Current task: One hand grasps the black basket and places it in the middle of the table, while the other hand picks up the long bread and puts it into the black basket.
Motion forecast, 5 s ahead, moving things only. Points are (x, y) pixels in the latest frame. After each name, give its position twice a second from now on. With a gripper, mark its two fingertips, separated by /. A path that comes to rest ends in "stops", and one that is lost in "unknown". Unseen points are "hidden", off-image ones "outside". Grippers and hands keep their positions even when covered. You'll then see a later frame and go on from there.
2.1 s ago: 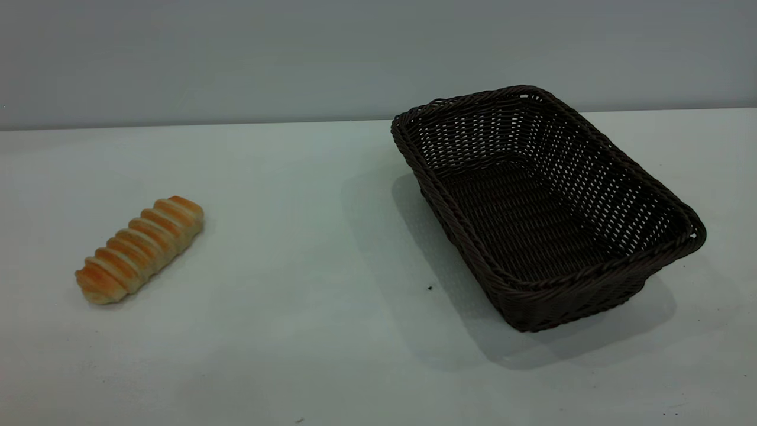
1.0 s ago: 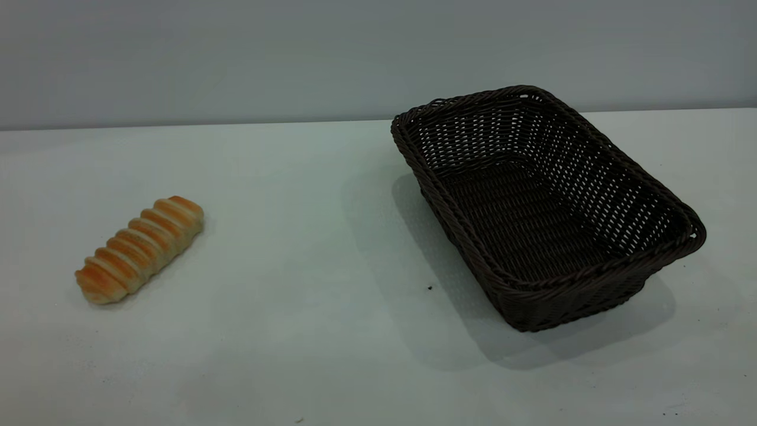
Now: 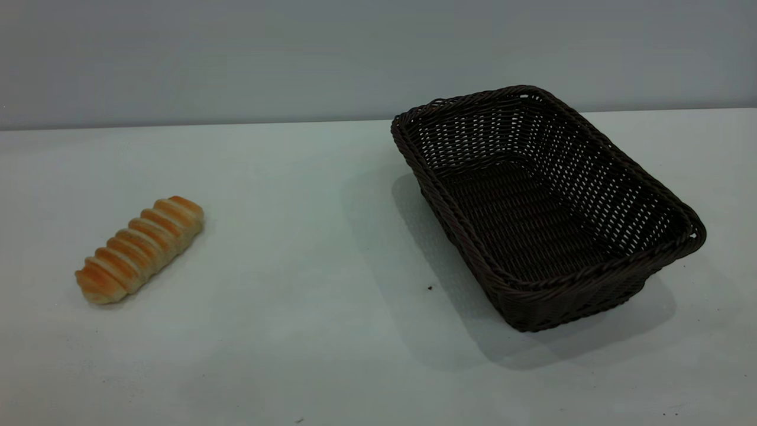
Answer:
robot's right gripper: outside outside outside (684, 231)/(742, 247) (628, 249)/(682, 281) (613, 243)/(661, 280) (619, 228)/(665, 267) (616, 229)/(662, 268) (623, 226)/(666, 269) (611, 269)/(652, 313) (609, 253)/(643, 288)

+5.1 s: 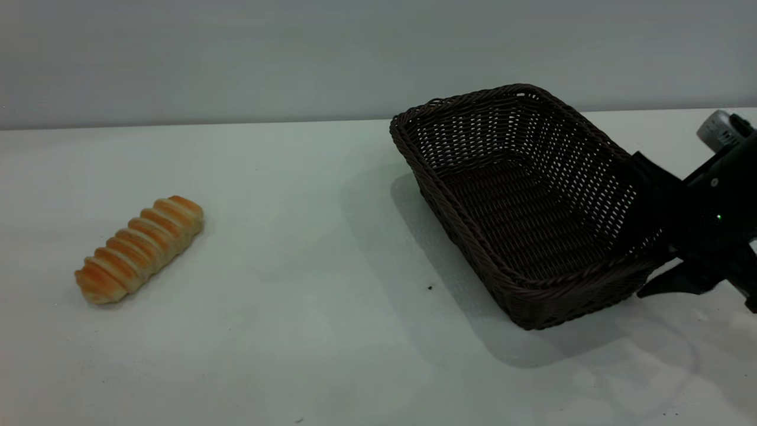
black wicker basket: (543, 206) (466, 185) (399, 201) (338, 226) (338, 229) stops
long ridged bread: (141, 250) (141, 250) (141, 250) (141, 250) (141, 250) (141, 250) (141, 250) (141, 250) (141, 250) (146, 217) (187, 88)
robot's left gripper: outside outside outside outside outside outside outside outside/(29, 168) (88, 231)/(125, 249) (108, 252)/(115, 255) (176, 96)/(183, 99)
robot's right gripper: (611, 263)/(639, 292) (592, 214)/(600, 219) (525, 192)/(532, 195) (464, 207)/(473, 210) (465, 175)/(509, 191) (579, 91)/(623, 100) (629, 34)/(682, 20) outside outside stops

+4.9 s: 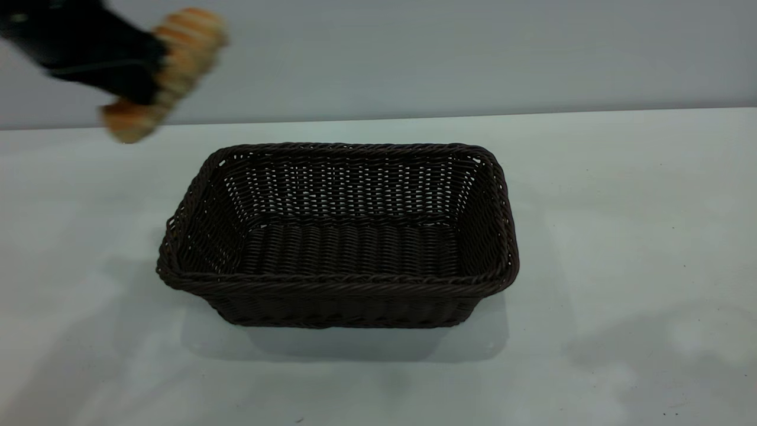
long ridged bread: (164, 76) (298, 153) (303, 197) (308, 241) (309, 250) stops
robot's left gripper: (140, 91)/(148, 94) (270, 165)/(282, 171) (201, 119)/(247, 141) outside outside outside outside outside outside outside outside

